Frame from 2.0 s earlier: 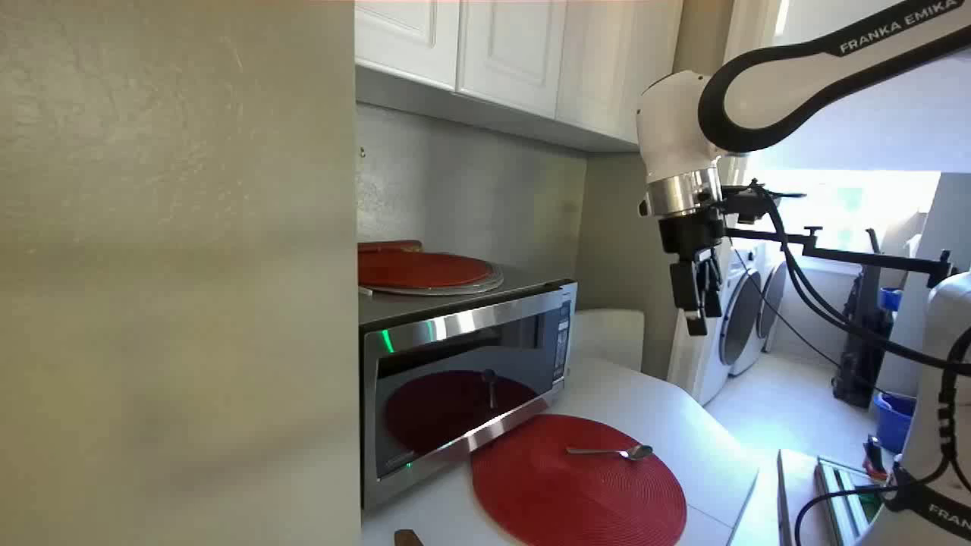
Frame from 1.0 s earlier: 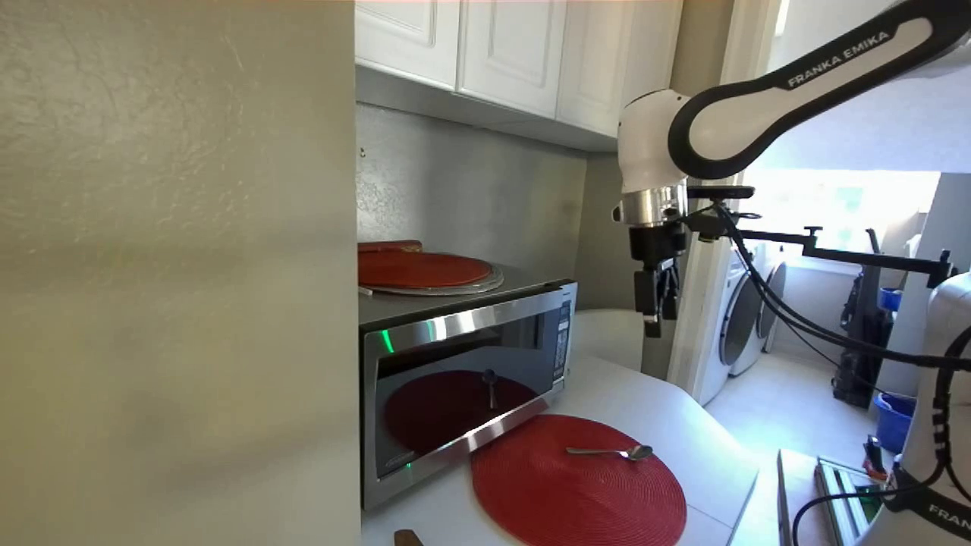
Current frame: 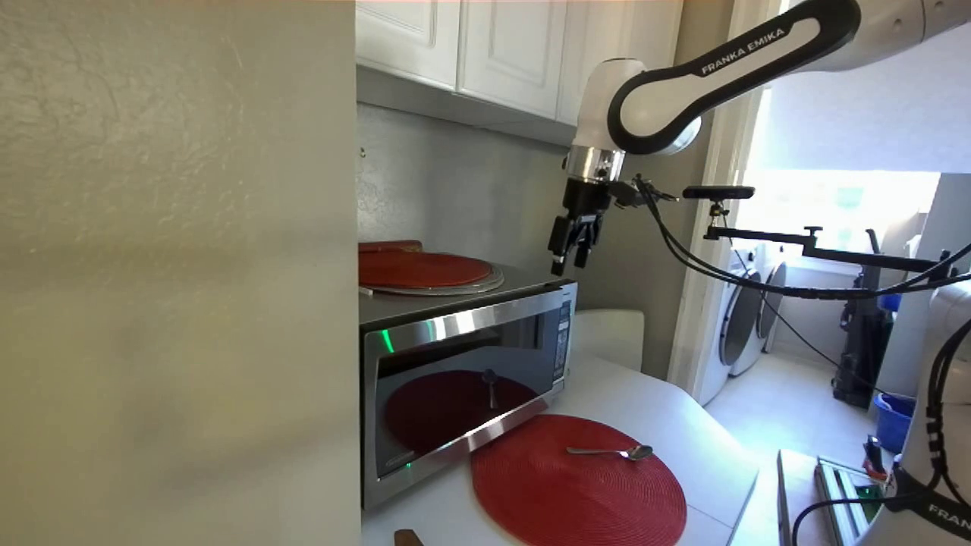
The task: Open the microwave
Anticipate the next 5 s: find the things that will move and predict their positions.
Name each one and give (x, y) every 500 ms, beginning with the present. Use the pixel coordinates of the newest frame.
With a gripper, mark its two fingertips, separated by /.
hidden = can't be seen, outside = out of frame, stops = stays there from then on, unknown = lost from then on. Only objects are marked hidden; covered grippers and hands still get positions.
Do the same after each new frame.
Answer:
gripper: (579, 266)/(558, 273) (571, 266)/(551, 273) (546, 270)/(538, 272) (538, 277)/(538, 277) (533, 284)/(533, 284) (531, 286)/(531, 286) (532, 289)/(532, 289) (528, 287)/(528, 287) (544, 275)/(544, 275) (553, 286)/(553, 286) (545, 275)/(544, 276)

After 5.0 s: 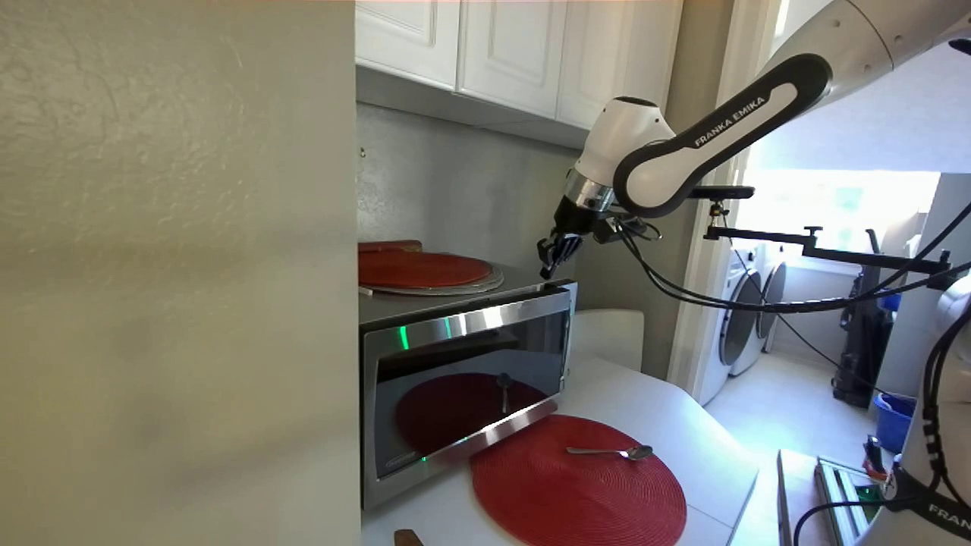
stainless steel microwave door: (466, 384) (466, 384) (467, 384) (473, 386) (480, 389) (482, 390) (482, 390) (482, 390) (482, 391) (495, 402) (518, 425)
gripper: (545, 275)/(544, 276) (545, 277)/(544, 277) (542, 289)/(542, 289) (542, 298)/(542, 298) (544, 282)/(544, 283) (560, 274)/(559, 274) (572, 284)/(572, 284) (571, 291)/(571, 291) (568, 294)/(568, 294) (585, 303)/(585, 303) (574, 302)/(574, 302)

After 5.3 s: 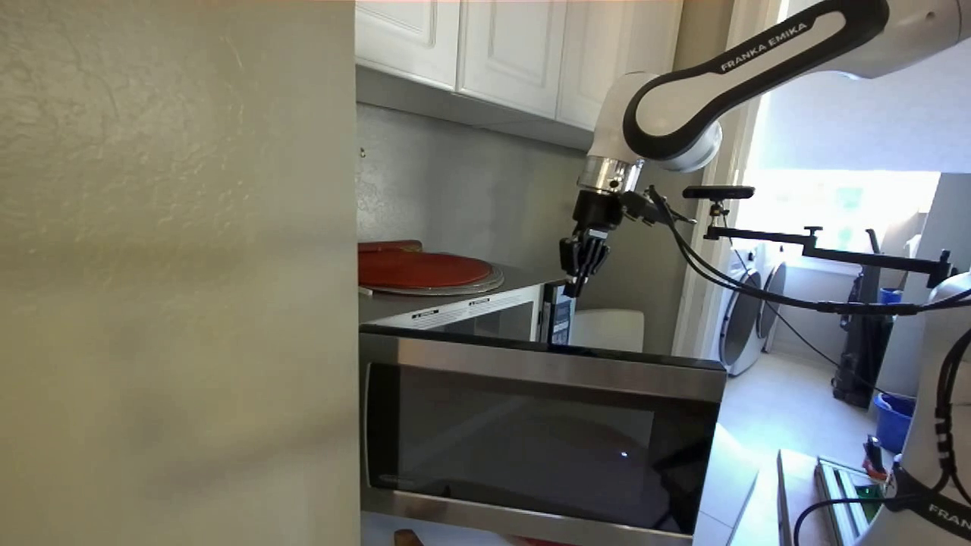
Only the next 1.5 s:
stainless steel microwave door: (531, 437) (541, 466) (539, 494) (537, 499)
gripper: (574, 294)/(569, 295) (597, 287)/(578, 293) (592, 272)/(565, 281) (588, 252)/(562, 260)

